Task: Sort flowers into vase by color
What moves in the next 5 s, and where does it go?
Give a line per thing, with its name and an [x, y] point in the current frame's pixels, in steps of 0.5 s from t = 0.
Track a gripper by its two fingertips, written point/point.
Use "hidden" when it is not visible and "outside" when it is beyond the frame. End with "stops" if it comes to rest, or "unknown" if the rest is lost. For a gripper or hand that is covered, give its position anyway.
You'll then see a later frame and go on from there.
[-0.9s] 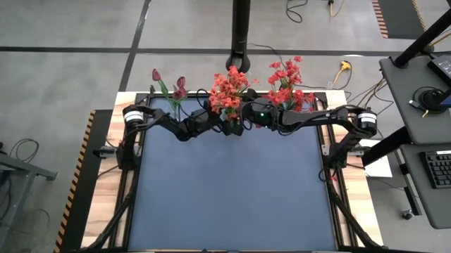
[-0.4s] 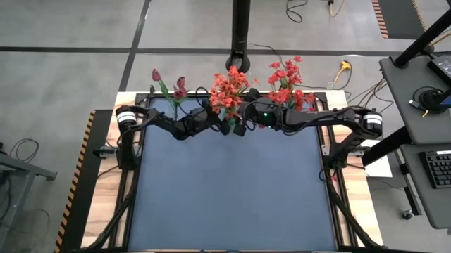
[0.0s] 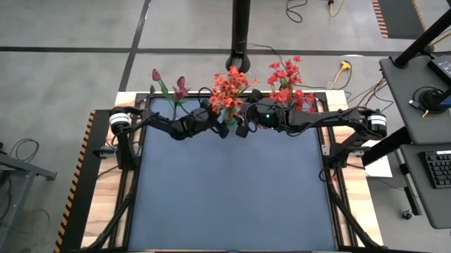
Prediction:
robot's left gripper: [225, 108]/[232, 117] [223, 111]/[230, 121] [218, 116]/[224, 126] [215, 123]/[220, 135] [202, 153]/[205, 169] [192, 181]/[191, 198] [195, 169]/[192, 178] [173, 170]/[173, 172] [172, 154]/[172, 154] [179, 152]/[179, 152] [181, 152]/[181, 152]
robot's right gripper: [229, 113]/[233, 103] [233, 117]/[237, 107] [236, 114]/[241, 104] [239, 111]/[244, 100] [255, 145]/[257, 131] [280, 180]/[278, 166] [282, 168]/[279, 155] [294, 162]/[292, 150] [300, 154]/[299, 142] [289, 163]/[288, 152] [288, 162]/[287, 151]

